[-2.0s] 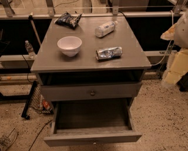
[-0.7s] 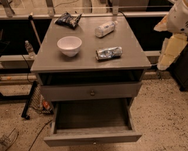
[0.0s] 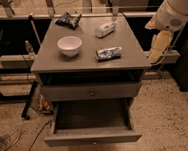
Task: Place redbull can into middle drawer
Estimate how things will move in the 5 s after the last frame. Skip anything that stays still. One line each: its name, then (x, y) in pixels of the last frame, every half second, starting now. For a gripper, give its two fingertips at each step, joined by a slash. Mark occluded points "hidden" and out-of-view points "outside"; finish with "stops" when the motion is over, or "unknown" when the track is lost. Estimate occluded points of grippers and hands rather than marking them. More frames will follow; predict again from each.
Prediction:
silver and blue Red Bull can: (109, 53) (109, 53) (109, 53) (109, 53) (109, 53) (109, 53) (109, 53) (109, 52) (109, 49) (110, 46) (110, 46)
robot gripper with yellow fingers: (151, 61)/(145, 27) (144, 60)/(138, 28) (139, 60)/(134, 29) (130, 59)/(127, 29) (123, 59)/(122, 31) (117, 61)/(116, 35) (112, 63)/(111, 41) (109, 58)/(109, 47) (111, 55)/(110, 44) (112, 52)/(111, 41) (111, 53)/(110, 41)

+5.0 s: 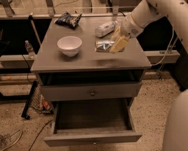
silver and blue Red Bull can: (110, 46) (107, 52) (100, 63) (94, 79) (92, 84) (92, 89) (92, 96) (93, 102) (92, 105) (90, 110) (87, 114)
robot gripper with yellow fingers: (111, 53)/(110, 41) (109, 58)/(108, 46) (102, 70)/(100, 57) (96, 85)/(94, 72) (94, 90)/(92, 78) (93, 95)/(92, 82) (94, 101)/(92, 90) (94, 107)/(93, 96) (93, 111)/(93, 100) (91, 116)/(90, 105) (88, 119)/(88, 108)

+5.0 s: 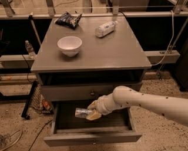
silver and blue Red Bull can: (87, 114) (84, 117) (82, 119) (80, 121) (77, 121) (75, 121) (73, 121) (73, 120) (73, 120) (74, 118) (76, 116)
robot gripper with yellow fingers: (88, 119)/(88, 108) (85, 122)/(85, 112) (83, 124)/(83, 114) (81, 125)/(81, 116) (78, 126)/(78, 116) (76, 126)/(76, 116) (74, 125)/(74, 116) (74, 124)/(74, 115) (74, 124)/(74, 115) (74, 128)/(75, 110) (75, 132)/(76, 105)

